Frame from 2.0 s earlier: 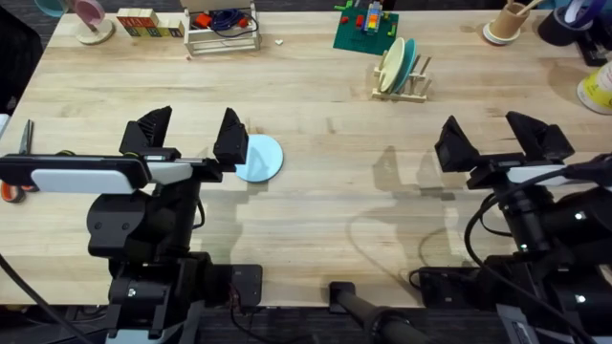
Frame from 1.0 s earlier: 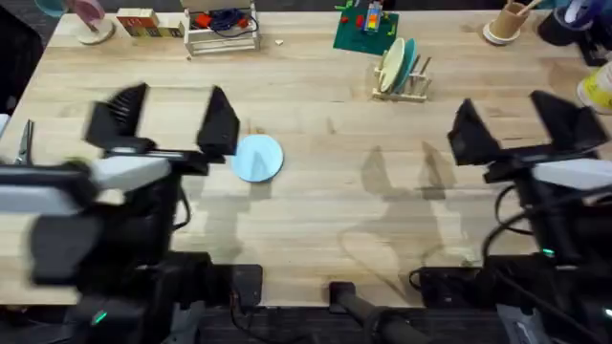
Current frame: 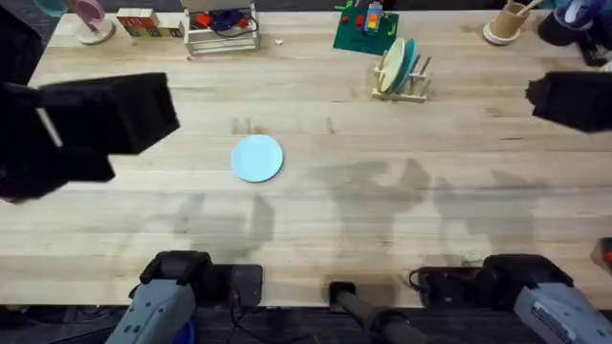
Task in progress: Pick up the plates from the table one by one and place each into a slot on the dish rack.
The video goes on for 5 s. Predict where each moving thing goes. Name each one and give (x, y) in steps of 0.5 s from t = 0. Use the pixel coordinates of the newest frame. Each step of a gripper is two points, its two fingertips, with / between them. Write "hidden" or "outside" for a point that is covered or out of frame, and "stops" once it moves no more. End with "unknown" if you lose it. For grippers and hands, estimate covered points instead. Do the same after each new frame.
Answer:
robot's left gripper: (59, 89)/(156, 87) (131, 102)/(205, 96) (164, 99)/(183, 97) (210, 100)/(210, 100) (222, 93)/(222, 93) (237, 124)/(238, 124) (249, 141)/(249, 141) (246, 148)/(246, 148) (231, 145)/(231, 145) (232, 146)/(232, 146) (240, 152)/(240, 152)
robot's right gripper: (538, 85)/outside (504, 91)/(573, 83) stops

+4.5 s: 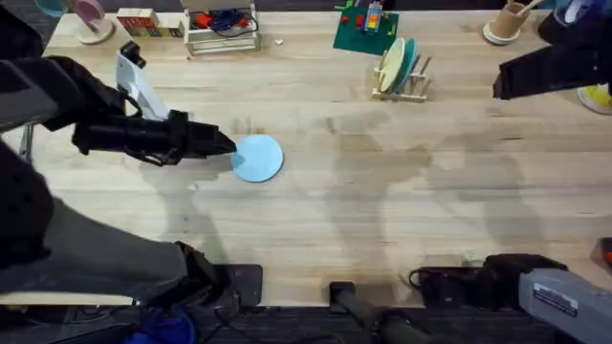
robot's right gripper: (502, 90)/(571, 82) (502, 90)/(571, 82) (502, 90)/(571, 82) (489, 84)/(550, 82) (421, 75)/(466, 90) (335, 110)/(376, 121) (285, 128)/(322, 134) (258, 131)/(295, 138) (248, 141)/(286, 146) (245, 142)/(282, 147) (264, 146)/(266, 146)

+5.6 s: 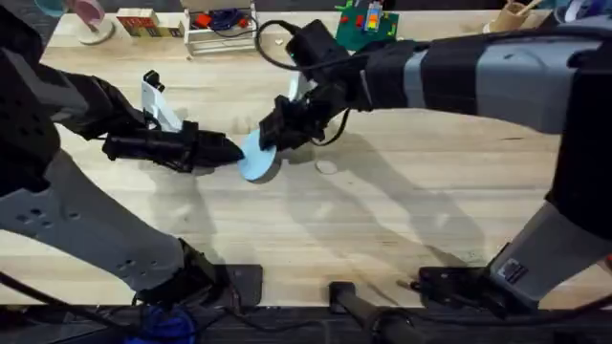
light blue plate: (257, 154) (301, 145) (359, 108) (408, 76) (448, 57) (477, 45) (469, 40) (455, 41) (441, 50) (427, 58) (420, 64)
robot's left gripper: (240, 153)/(240, 153) (238, 137)/(238, 137) (216, 110)/(216, 110) (175, 117)/(175, 117) (139, 113)/(201, 112) stops
robot's right gripper: (267, 146)/(267, 146) (304, 144)/(304, 144) (362, 94)/(362, 94) (443, 50)/(443, 50) (469, 42)/(469, 42) (496, 32)/(496, 32) (486, 19)/(486, 19) (474, 23)/(475, 23) (447, 34)/(447, 34) (438, 40)/(438, 40) (436, 41)/(436, 41)

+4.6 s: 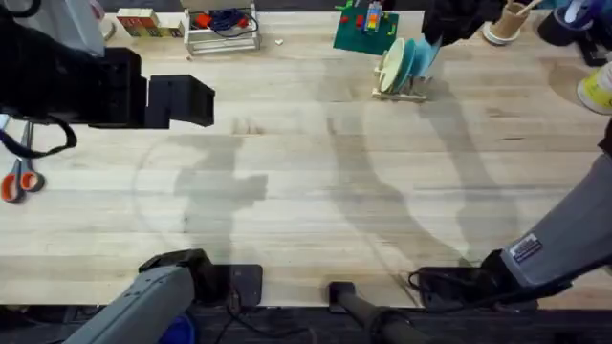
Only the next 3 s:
light blue plate: (425, 60) (419, 66) stops
robot's right gripper: (438, 40)/(438, 40) (434, 41)/(436, 41) (427, 40)/(442, 42) (418, 39)/(452, 43) (430, 47)/(484, 51) (438, 55)/(503, 51) (502, 65)/(589, 60)

